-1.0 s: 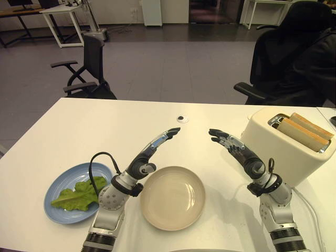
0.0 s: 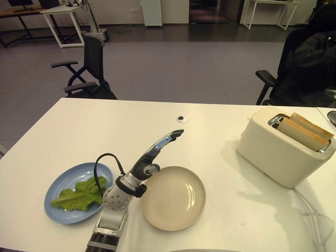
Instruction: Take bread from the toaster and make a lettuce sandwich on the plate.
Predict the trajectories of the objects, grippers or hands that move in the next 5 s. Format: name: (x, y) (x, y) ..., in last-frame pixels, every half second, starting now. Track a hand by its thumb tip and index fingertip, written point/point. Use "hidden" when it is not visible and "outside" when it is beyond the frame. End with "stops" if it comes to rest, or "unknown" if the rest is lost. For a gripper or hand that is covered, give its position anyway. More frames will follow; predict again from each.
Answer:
slice of bread: (308, 132) (308, 132) (307, 115) (259, 138) (181, 193) (178, 195) (176, 197) stops
green lettuce leaf: (80, 195) (80, 195) (80, 195) (80, 195) (80, 195) (82, 191) (84, 187) (147, 190) (176, 189) stops
left robot hand: (149, 171)/(184, 131) (150, 171)/(185, 131) (144, 169)/(177, 128) (122, 176)/(139, 140) (92, 189)/(85, 162) (82, 188)/(79, 161) (72, 188)/(74, 160) (138, 187)/(147, 161) (168, 192)/(176, 164) (162, 189)/(174, 152) (146, 177)/(170, 131)
right robot hand: outside (327, 141)/(318, 113) (329, 120)/(328, 105) (278, 133)/(272, 125) (190, 179)/(168, 168) (184, 166)/(166, 157) (177, 152)/(163, 145) (197, 140)/(178, 133) (202, 141)/(182, 134) (236, 145)/(228, 129) (296, 144)/(308, 116)

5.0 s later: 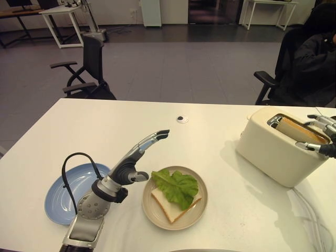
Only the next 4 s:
slice of bread: (176, 197) (176, 197) (176, 197) (176, 196) (176, 196) (175, 195) (178, 184) (183, 166) (187, 147)
slice of bread: (301, 140) (306, 100) (236, 142) (186, 182) (183, 183) (180, 185) (181, 175) (186, 158) (190, 141)
green lettuce leaf: (177, 188) (177, 188) (177, 188) (177, 187) (176, 186) (176, 185) (177, 174) (180, 157) (184, 140)
beige plate: (175, 197) (175, 197) (175, 197) (175, 197) (175, 196) (175, 196) (178, 184) (182, 165) (187, 147)
left robot hand: (146, 177)/(170, 131) (143, 179)/(161, 128) (152, 203)/(168, 149) (151, 219)/(165, 173) (138, 220)/(149, 190) (124, 221)/(132, 207) (129, 211)/(139, 197) (144, 194)/(161, 169) (160, 176)/(184, 141)
right robot hand: (296, 144)/(308, 116) (323, 101)/(327, 86) (247, 133)/(237, 126) (198, 177)/(183, 171) (214, 193)/(202, 189) (230, 210)/(221, 207) (237, 206)/(225, 197) (239, 188)/(219, 169) (242, 170)/(214, 141)

